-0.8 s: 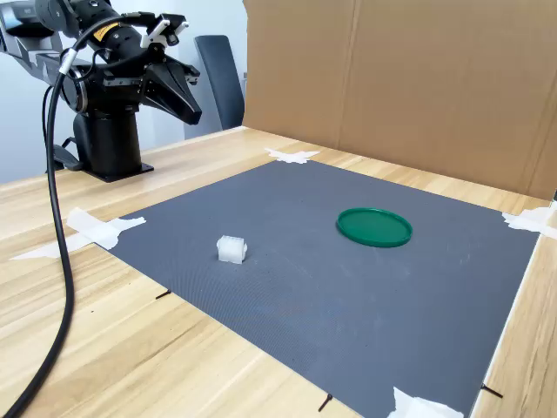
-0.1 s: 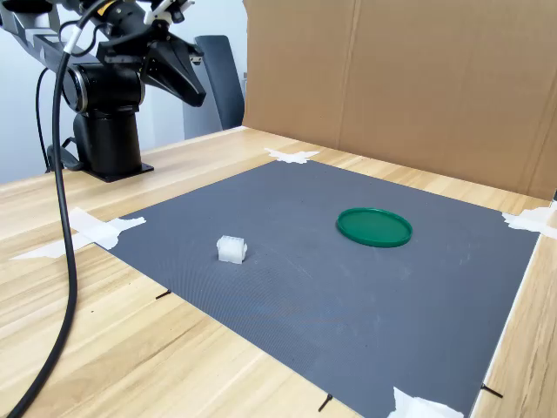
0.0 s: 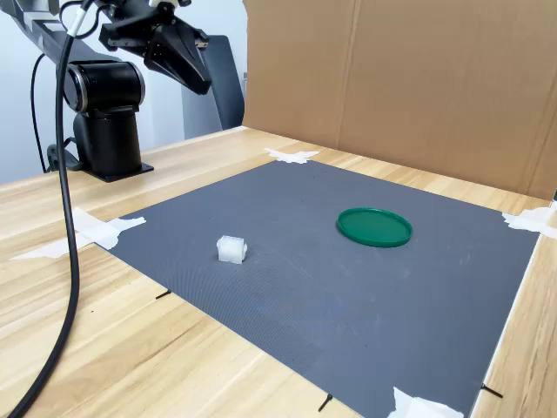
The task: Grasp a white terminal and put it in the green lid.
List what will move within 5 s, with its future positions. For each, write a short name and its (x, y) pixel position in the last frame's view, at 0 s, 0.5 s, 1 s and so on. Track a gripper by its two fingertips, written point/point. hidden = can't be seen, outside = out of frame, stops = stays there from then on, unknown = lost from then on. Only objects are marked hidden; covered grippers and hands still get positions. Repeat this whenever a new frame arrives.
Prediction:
white terminal: (231, 249) (231, 249) (231, 249) (231, 249) (231, 249) (231, 249) (231, 249) (231, 249) (231, 249) (277, 209) (335, 181)
black robot gripper: (203, 90)/(207, 87) (230, 81)/(236, 77) (210, 83)/(227, 81) (201, 105)/(222, 100) (209, 156)/(223, 140) (217, 194)/(226, 172) (225, 213)/(231, 190) (225, 232)/(232, 213) (224, 251)/(231, 237) (271, 214)/(276, 203) (332, 185)/(331, 177)

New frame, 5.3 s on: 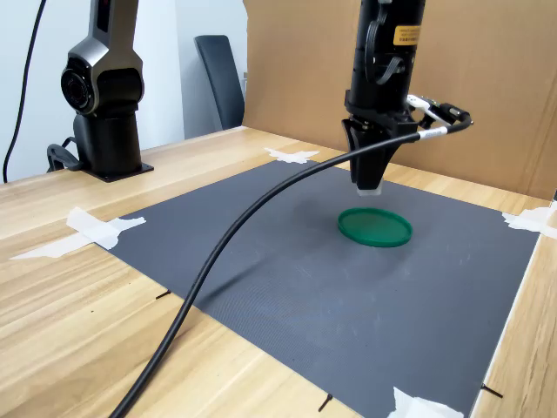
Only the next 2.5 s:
white terminal: (369, 184) (372, 214) stops
black robot gripper: (368, 188)/(362, 181) (371, 219)/(365, 211) (387, 199)/(367, 182) (355, 123)/(351, 121) (265, 95)/(266, 92) (199, 113)/(202, 110)

